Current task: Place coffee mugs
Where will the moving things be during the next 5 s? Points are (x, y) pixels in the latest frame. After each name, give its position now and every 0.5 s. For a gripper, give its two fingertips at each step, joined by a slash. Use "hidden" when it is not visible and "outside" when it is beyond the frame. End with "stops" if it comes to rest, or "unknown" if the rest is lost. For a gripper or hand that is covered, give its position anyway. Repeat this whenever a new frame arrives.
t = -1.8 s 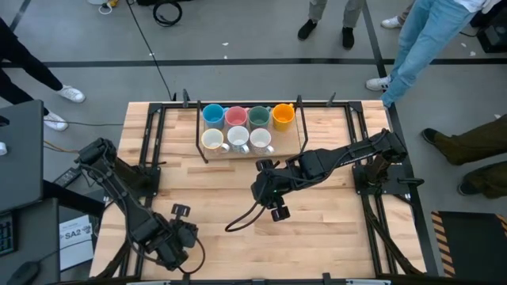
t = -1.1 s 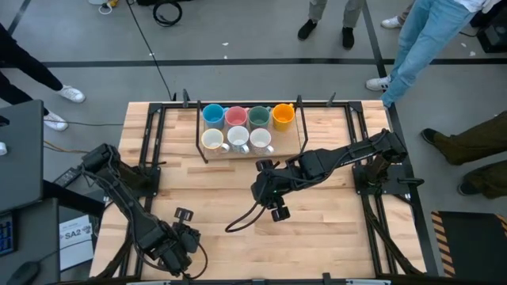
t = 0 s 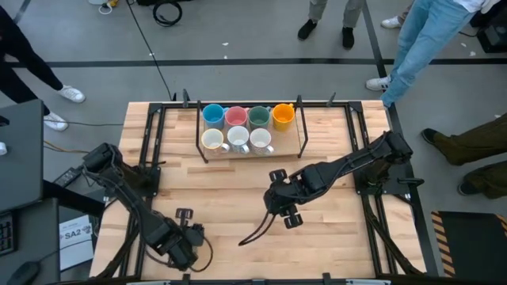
white mug: hidden (208, 219) (224, 193) (225, 193) (227, 194) (229, 194) (232, 195) stops
robot's left gripper: (190, 238)/(190, 239) (209, 212)/(209, 213) (220, 189)/(221, 189) (221, 188)/(224, 189) (223, 188)/(226, 190) (219, 184)/(221, 186) (216, 183)/(218, 186) (221, 187)/(223, 190) (223, 195)/(224, 198) (227, 200)/(229, 203) (227, 206)/(229, 209)
robot's right gripper: (276, 209)/(273, 199) (280, 199)/(278, 190) (273, 202)/(271, 193) (267, 203)/(265, 194) (266, 207)/(263, 198) (263, 208)/(260, 199) (254, 214)/(252, 204) (248, 213)/(247, 204) (249, 205)/(249, 195) (248, 195)/(248, 186) (253, 192)/(252, 183)

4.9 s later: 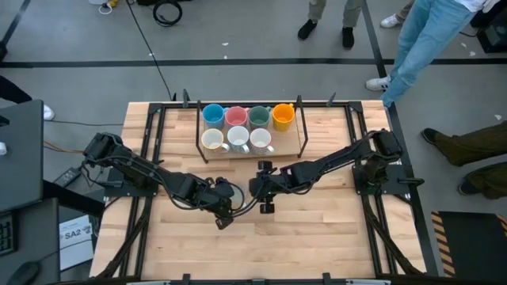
white mug: (235, 193) (235, 193) (235, 193) (235, 193) (235, 193) (235, 193) (236, 193) (237, 193) (238, 193) (239, 194) (259, 182)
robot's left gripper: (227, 204)/(229, 207) (222, 213)/(223, 216) (221, 213)/(222, 216) (220, 213)/(221, 216) (218, 213)/(219, 216) (213, 221)/(214, 225) (210, 227)/(210, 231) (210, 228)/(211, 231) (210, 228)/(211, 231) (210, 228)/(211, 231) (213, 225)/(214, 228)
robot's right gripper: (252, 193)/(252, 184) (255, 191)/(256, 181) (248, 195)/(251, 186) (245, 179)/(250, 172) (239, 181)/(243, 173) (231, 187)/(233, 178) (234, 183)/(235, 175) (238, 185)/(240, 176) (239, 183)/(239, 181) (239, 184)/(239, 183) (254, 175)/(254, 175)

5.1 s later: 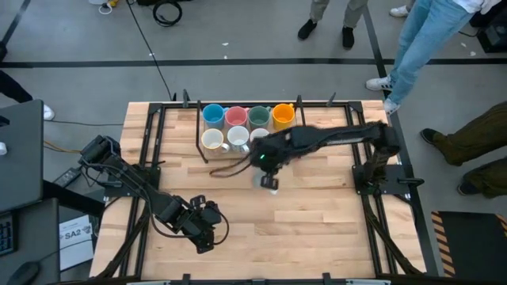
white mug: (264, 179) (288, 147) (285, 136) stops
robot's left gripper: (214, 224)/(215, 228) (218, 226)/(218, 229) (218, 226)/(218, 229) (218, 226)/(218, 229) (218, 226)/(218, 229) (218, 226)/(218, 229) (218, 226)/(218, 229) (218, 226)/(218, 229) (236, 217)/(237, 221) (267, 169)/(267, 174) (216, 136)/(217, 140)
robot's right gripper: (260, 170)/(260, 170) (288, 136)/(288, 136) (286, 123)/(286, 123) (283, 126)/(283, 126) (282, 129)/(282, 129) (283, 127)/(283, 126) (283, 127)/(284, 124) (283, 129)/(284, 123) (282, 126)/(283, 119) (304, 125)/(304, 117) (328, 135)/(328, 128)

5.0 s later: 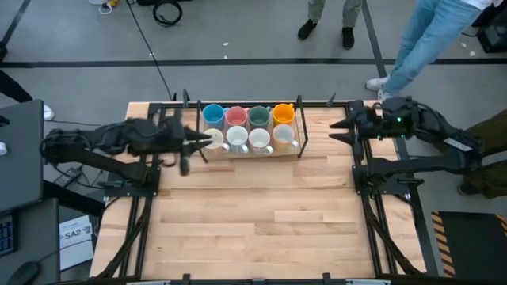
robot's left gripper: (216, 136)/(217, 140) (192, 148)/(192, 151) (190, 153)/(190, 156) (196, 158)/(196, 161) (197, 160)/(197, 162) (197, 159)/(197, 159) (197, 157)/(197, 157) (199, 164)/(199, 164) stops
robot's right gripper: (328, 135)/(328, 128) (334, 144)/(334, 138) (342, 146)/(342, 140) (332, 150)/(331, 144) (321, 155)/(320, 149) (315, 159)/(315, 154) stops

